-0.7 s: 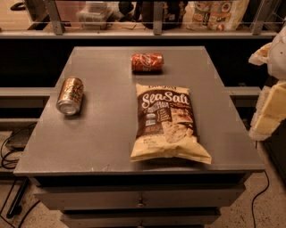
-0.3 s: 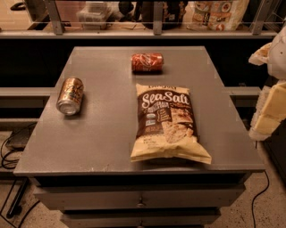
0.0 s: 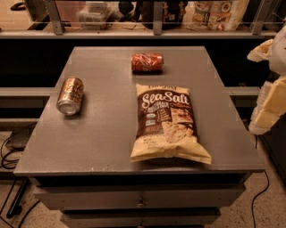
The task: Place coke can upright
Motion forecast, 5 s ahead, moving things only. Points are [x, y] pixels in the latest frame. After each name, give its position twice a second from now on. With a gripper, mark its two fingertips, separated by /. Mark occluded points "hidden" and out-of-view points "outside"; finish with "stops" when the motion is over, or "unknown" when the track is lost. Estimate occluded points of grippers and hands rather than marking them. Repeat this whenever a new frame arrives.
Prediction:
robot gripper: [256, 130]/[250, 57] [237, 114]/[227, 49] [211, 100]/[198, 41] [206, 100]/[192, 42] [193, 93]/[181, 38] [177, 85]/[166, 33] [167, 80]/[158, 32] [161, 78]/[155, 33] [158, 80]/[154, 36] [156, 81]/[152, 40] [155, 83]/[150, 44]

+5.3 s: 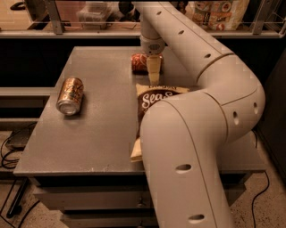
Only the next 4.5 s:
red coke can: [147, 62] [148, 60] [148, 58] [150, 57] [157, 57] [163, 57] [170, 59] [175, 62] [178, 67] [180, 67]
robot gripper: [154, 83]/[148, 46] [153, 77]/[149, 48] [151, 71]/[149, 50] [152, 67]/[151, 50] [157, 68]/[158, 49] [161, 68]/[165, 48] [168, 71]/[172, 49] [169, 73]/[176, 53] [172, 77]/[178, 59] [172, 77]/[179, 60]

